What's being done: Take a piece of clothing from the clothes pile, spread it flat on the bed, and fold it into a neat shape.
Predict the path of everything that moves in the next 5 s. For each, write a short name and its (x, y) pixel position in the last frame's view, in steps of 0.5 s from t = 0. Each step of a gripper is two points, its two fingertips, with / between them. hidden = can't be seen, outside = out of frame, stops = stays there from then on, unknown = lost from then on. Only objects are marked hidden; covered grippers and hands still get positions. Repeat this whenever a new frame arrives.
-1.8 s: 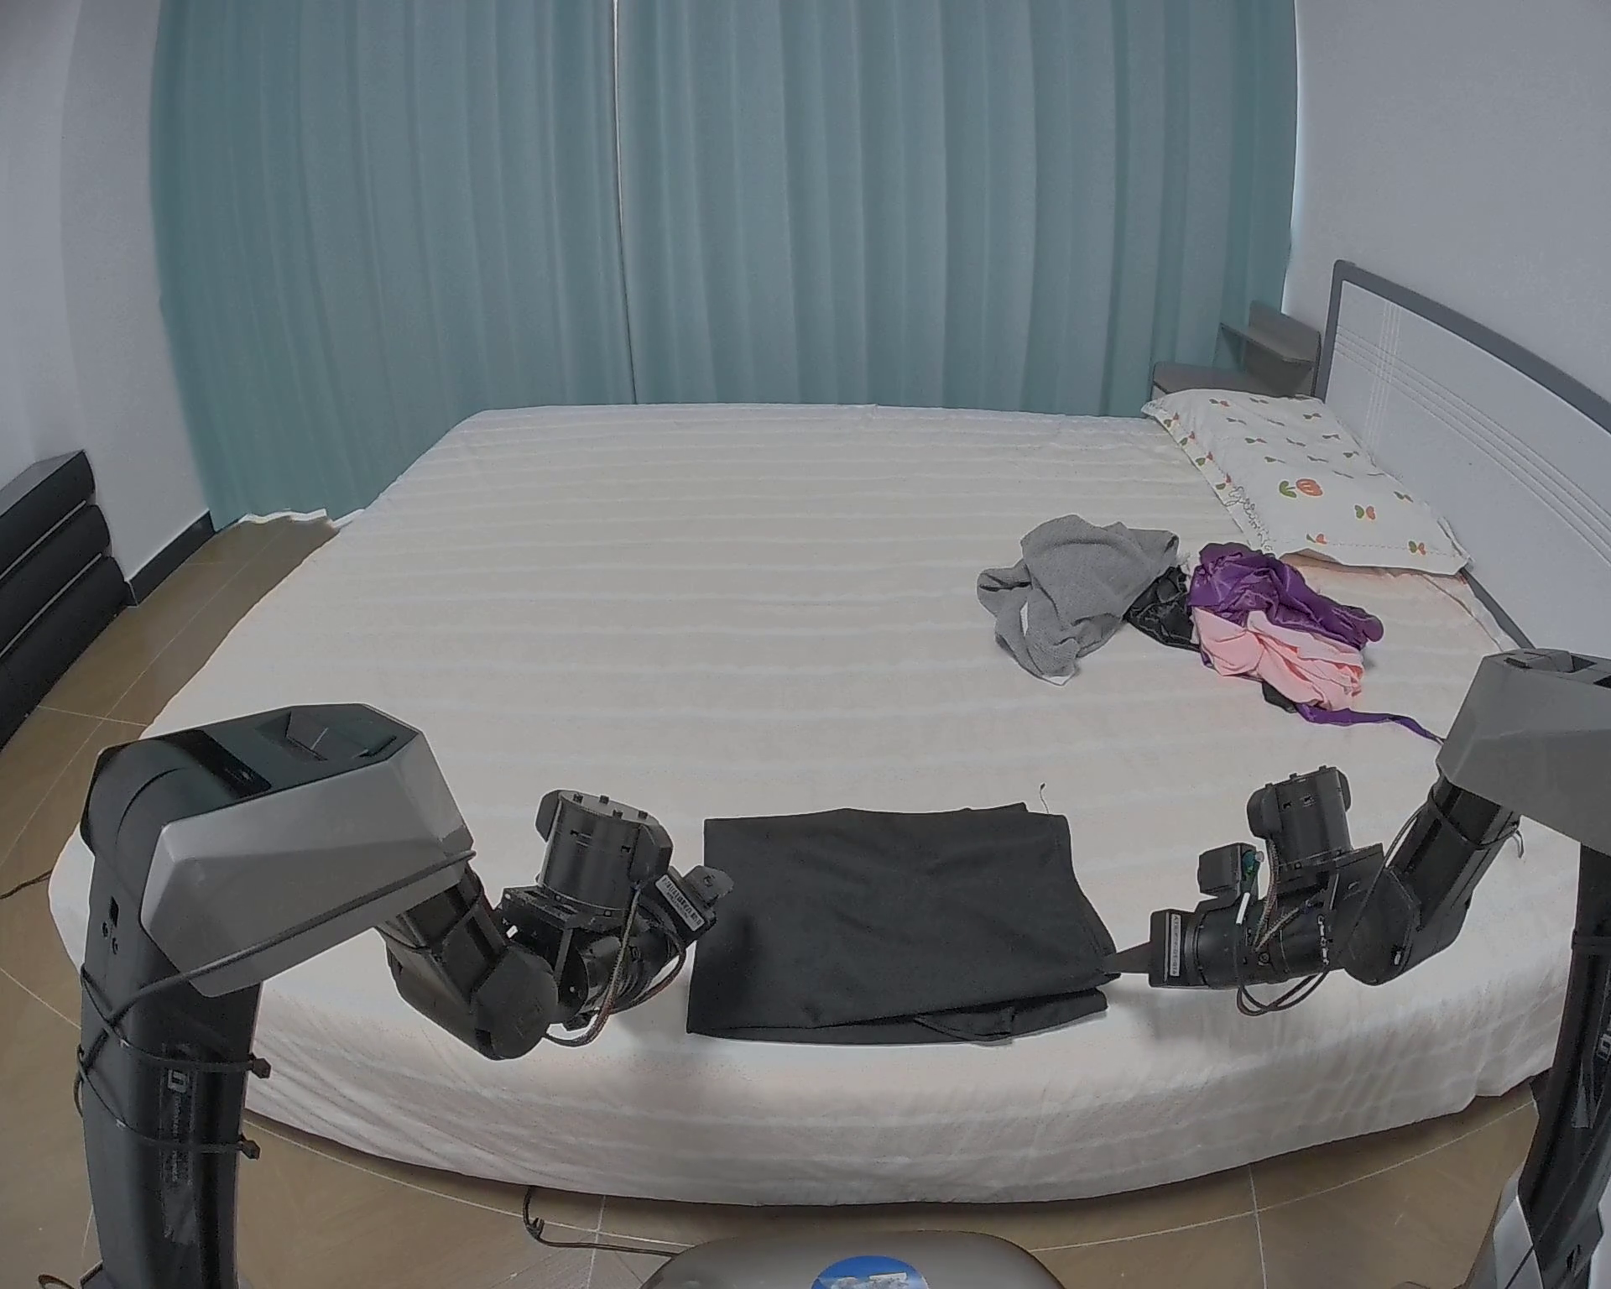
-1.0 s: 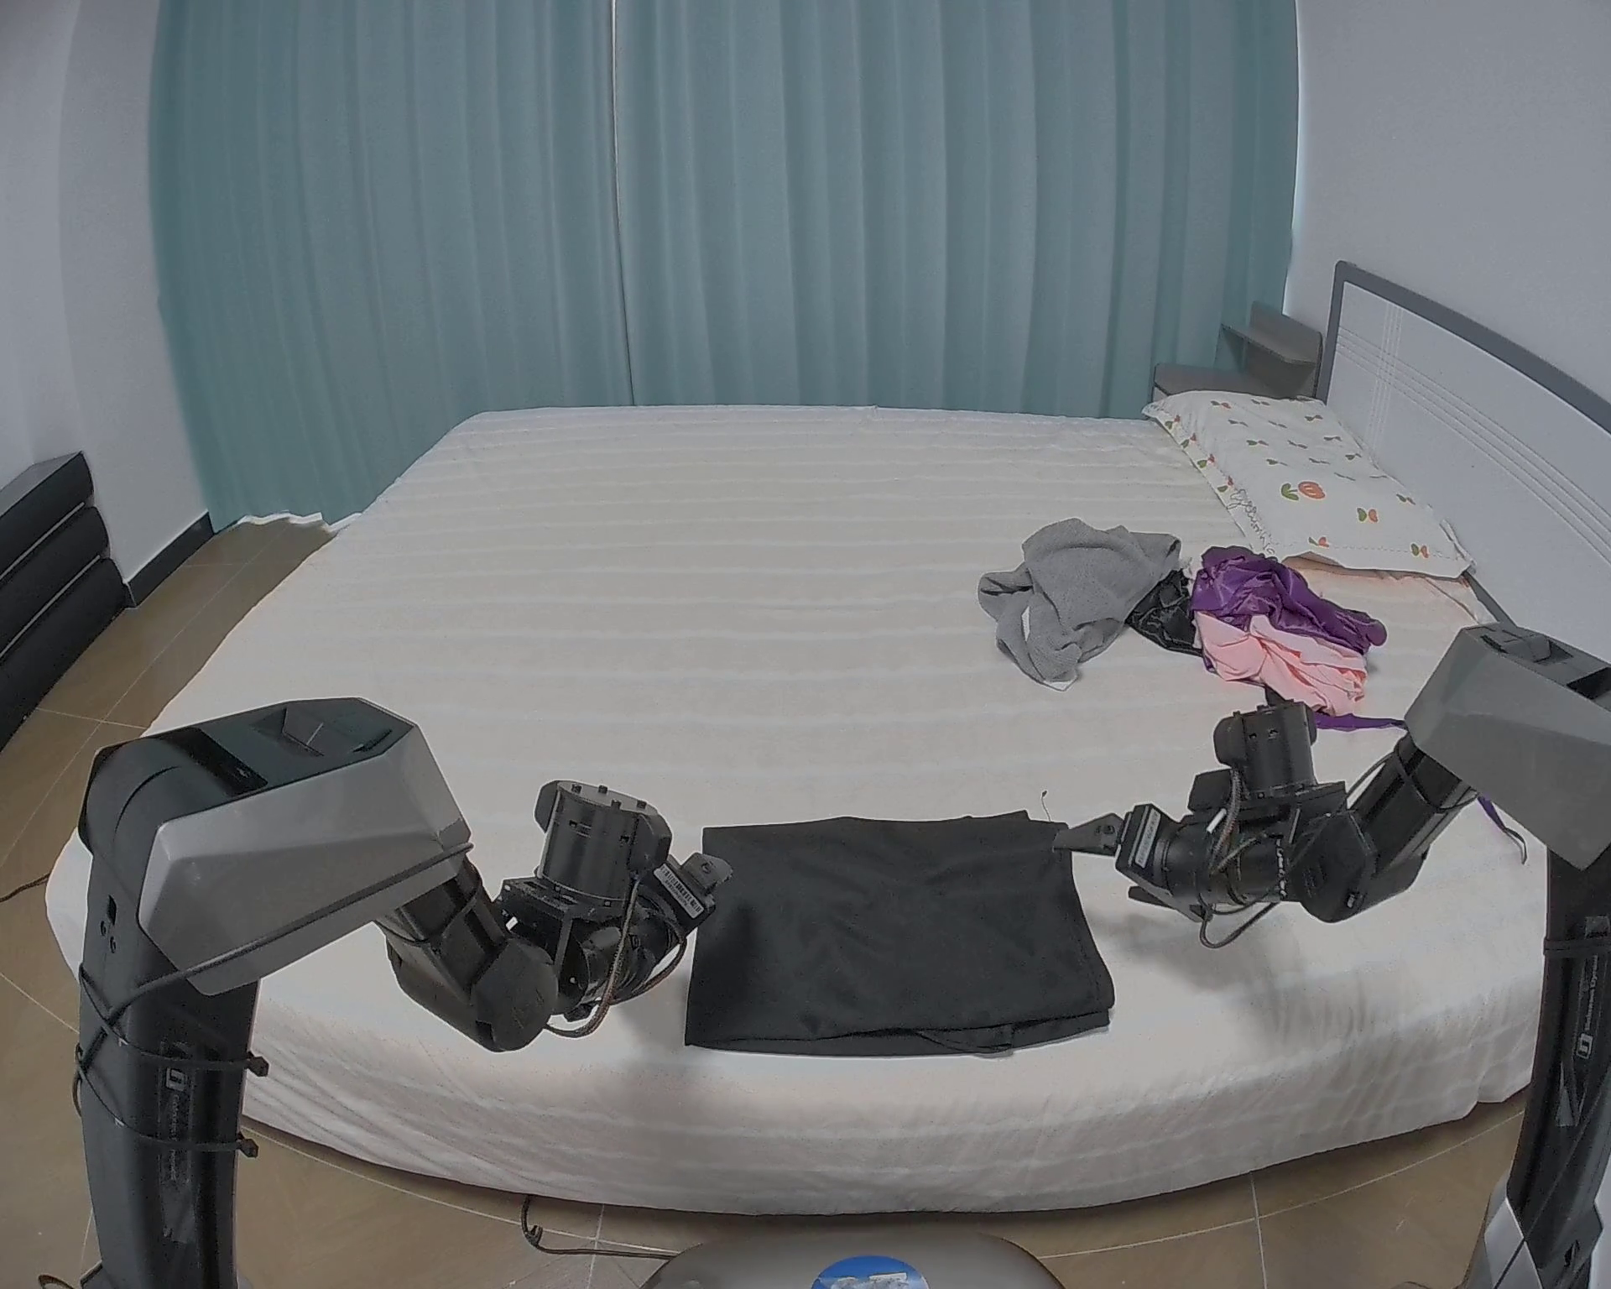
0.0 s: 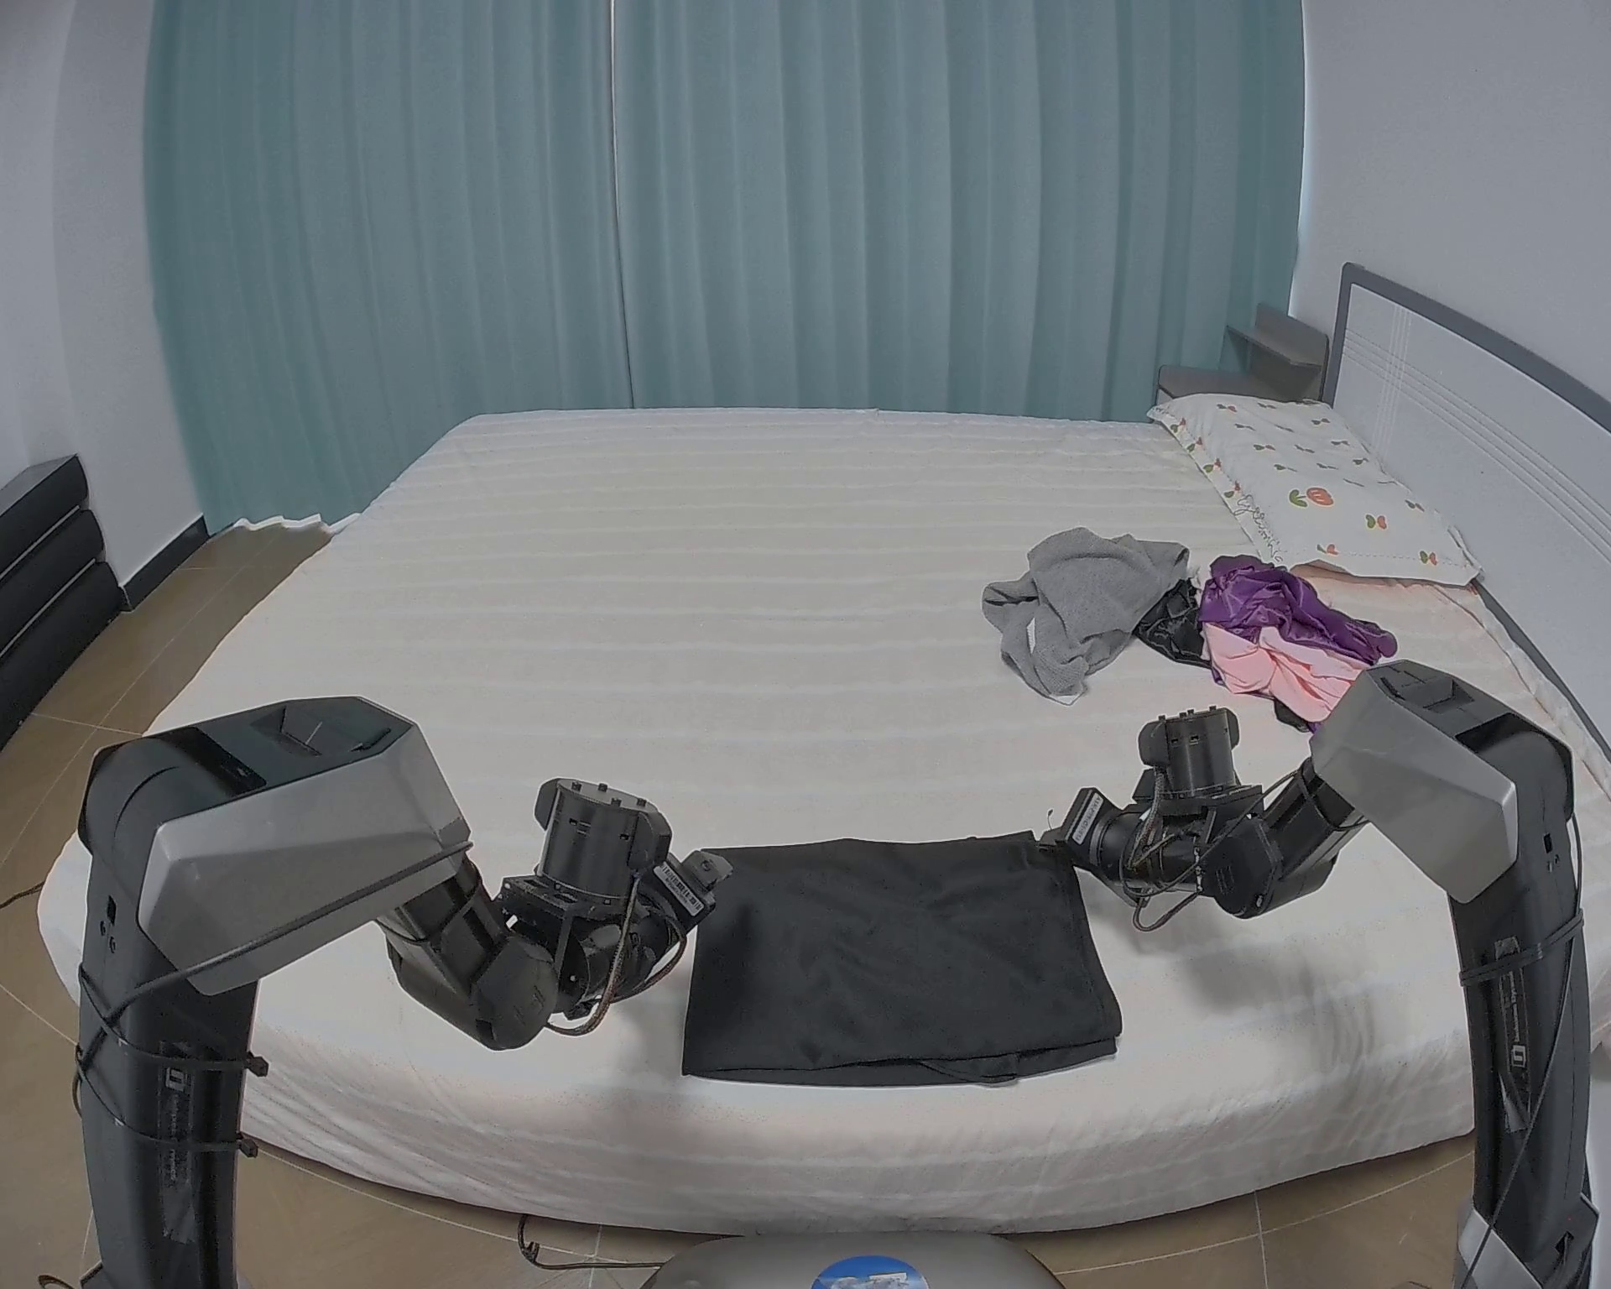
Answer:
robot's left gripper: (641, 946)/(721, 871) (642, 945)/(722, 870) (659, 905)/(741, 834) (686, 880)/(771, 817) (725, 862)/(743, 849) (712, 840)/(716, 836) (695, 864)/(731, 833) (671, 897)/(750, 829) (683, 919)/(773, 870) (702, 921)/(763, 894) (702, 921)/(708, 918)
robot's right gripper: (1045, 842)/(1059, 854) (1066, 829)/(1069, 832) (1071, 830)/(1075, 834) (1067, 833)/(1071, 837) (1070, 831)/(1073, 835) (1073, 828)/(1077, 831) (1059, 821)/(1089, 846) (1051, 794)/(1117, 857) stops

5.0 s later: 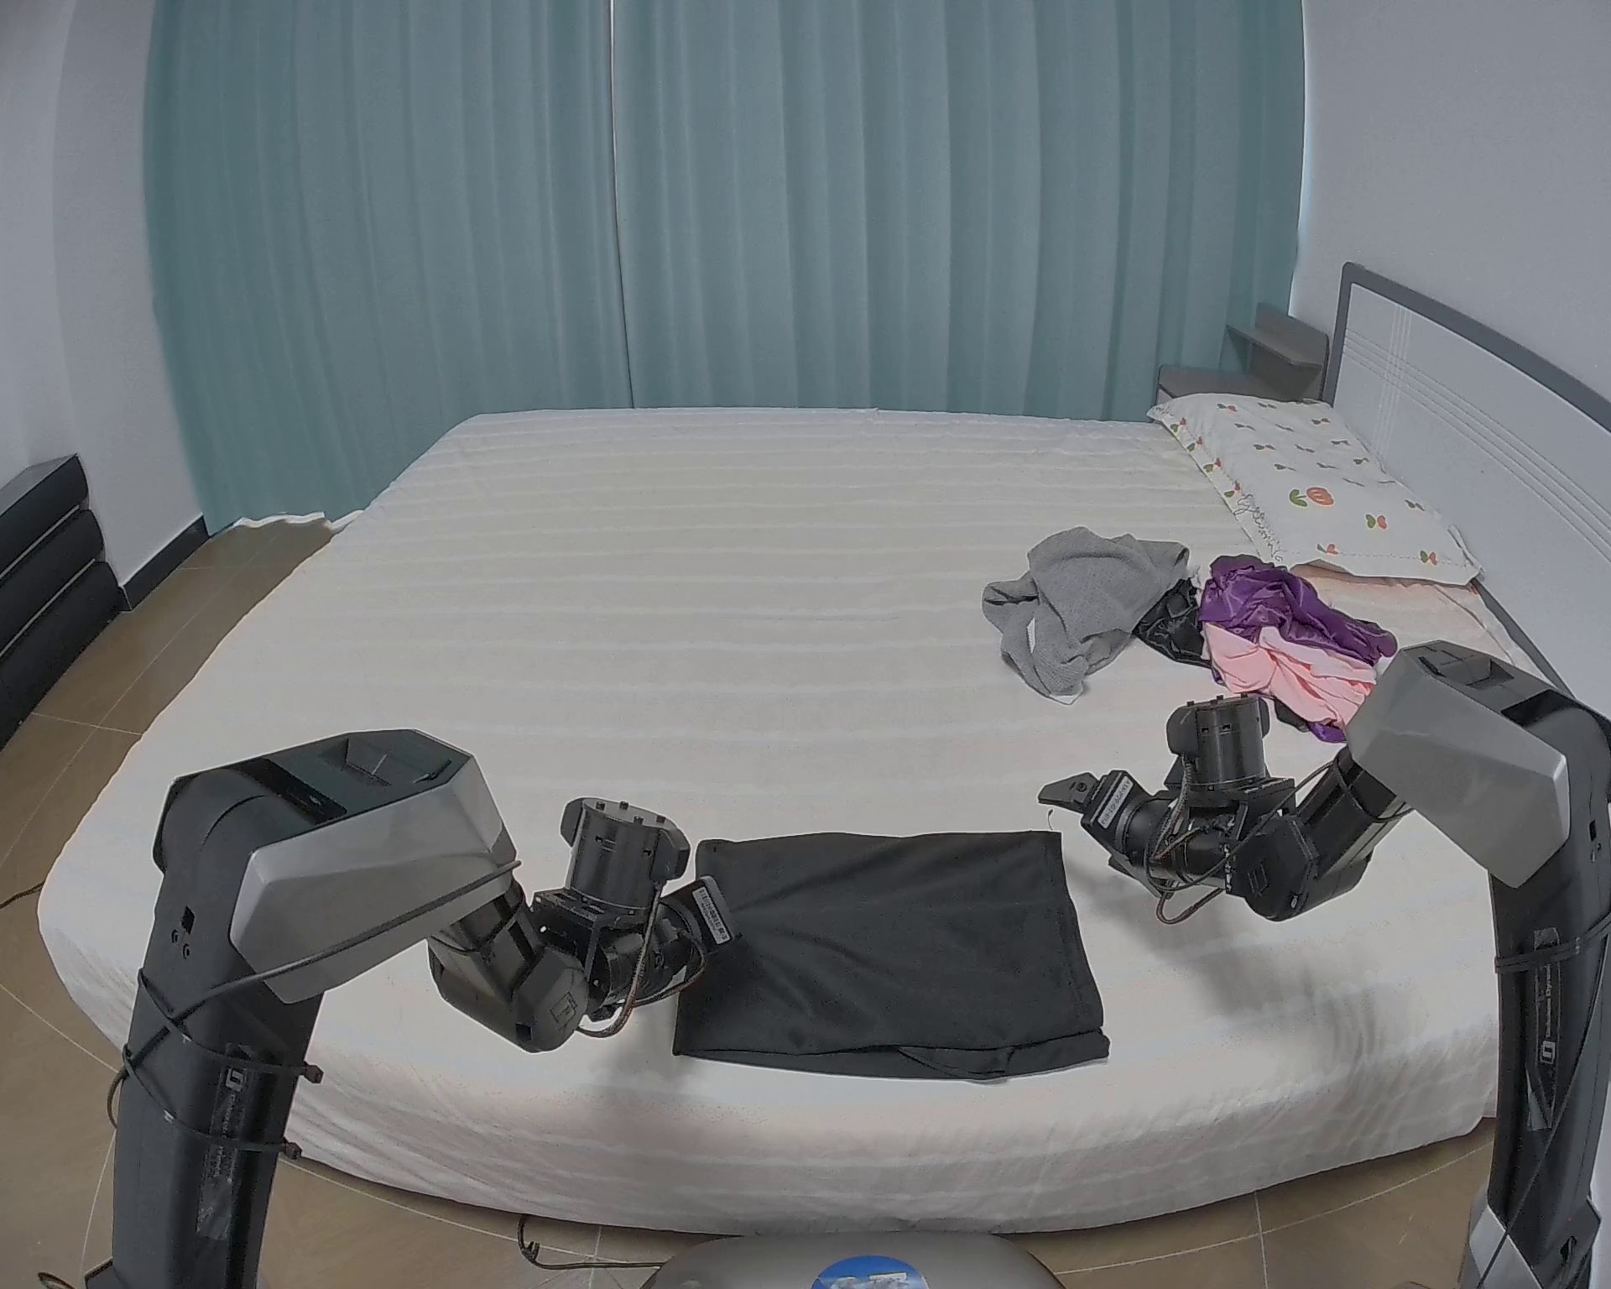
robot's left gripper: (702, 921)/(708, 918) (694, 909)/(700, 905) (692, 908)/(698, 904) (688, 916)/(695, 912) (687, 919)/(694, 915) (692, 925)/(698, 921) (700, 933)/(713, 926) (661, 949)/(751, 887) (617, 890)/(695, 813) (504, 794)/(583, 700) (295, 714)/(376, 602)
robot's right gripper: (1046, 799)/(1112, 861) (1048, 801)/(1115, 864) (1047, 802)/(1114, 864) (1047, 806)/(1115, 868) (1047, 812)/(1115, 873) (1048, 811)/(1116, 873) (1048, 813)/(1116, 873) (1048, 814)/(1116, 874) (1057, 789)/(1127, 850) (1145, 719)/(1222, 782) (1328, 718)/(1407, 757)

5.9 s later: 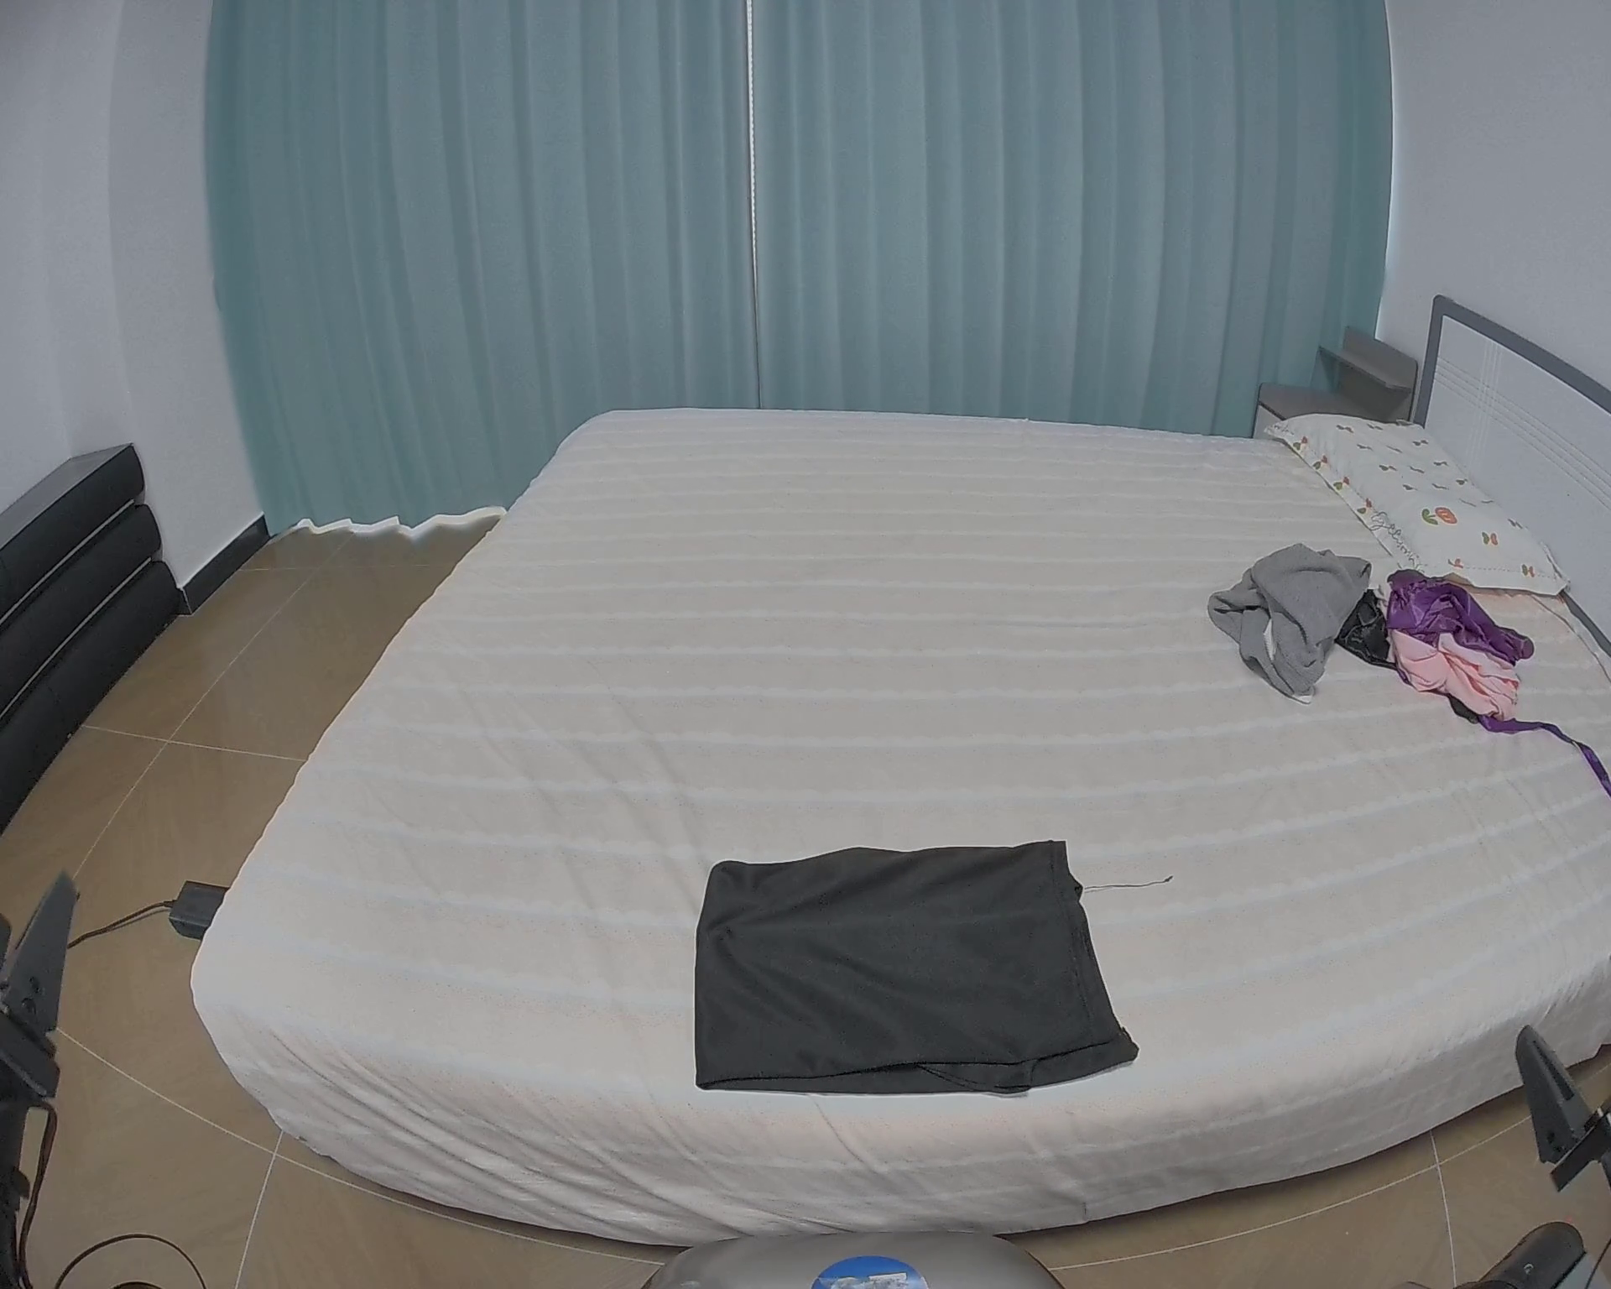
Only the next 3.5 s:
robot's left gripper: (9, 922)/(70, 884) outside outside/(36, 1015) (71, 1071)/(178, 1125) stops
robot's right gripper: (1521, 1029)/(1609, 953) (1590, 1043)/outside outside (1552, 1043)/outside (1530, 1066)/outside (1526, 1070)/outside (1512, 1085)/(1598, 1025) unknown

